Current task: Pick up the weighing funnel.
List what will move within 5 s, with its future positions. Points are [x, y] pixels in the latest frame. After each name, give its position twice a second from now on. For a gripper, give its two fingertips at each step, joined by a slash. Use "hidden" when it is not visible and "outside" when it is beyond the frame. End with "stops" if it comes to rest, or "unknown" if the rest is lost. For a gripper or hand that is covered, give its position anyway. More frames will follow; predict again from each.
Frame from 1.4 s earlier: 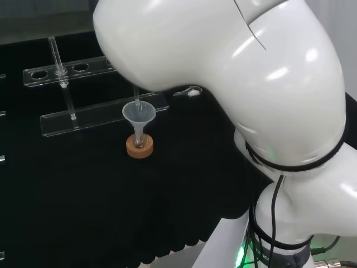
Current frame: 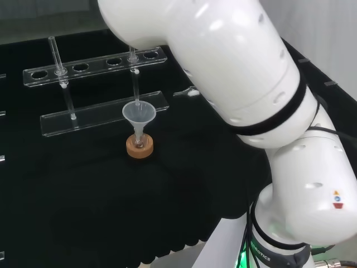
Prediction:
black robot gripper: outside [189, 47]/[211, 43] [189, 62]/[211, 57] [188, 74]/[209, 70] [186, 81]/[206, 76] [184, 86]/[204, 82] [182, 89]/[202, 84] [182, 90]/[202, 86] [182, 92]/[202, 88] [184, 94]/[200, 90] [187, 94]/[199, 90]

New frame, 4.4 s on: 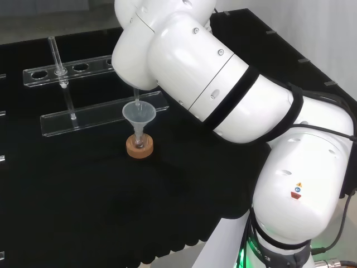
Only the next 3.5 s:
black robot gripper: [183, 94]/[201, 89] [186, 94]/[199, 90] [187, 94]/[199, 90] [194, 98]/[205, 94] [206, 100]/[218, 97] [217, 100]/[228, 97] [225, 100]/[237, 96] [234, 98]/[245, 94]

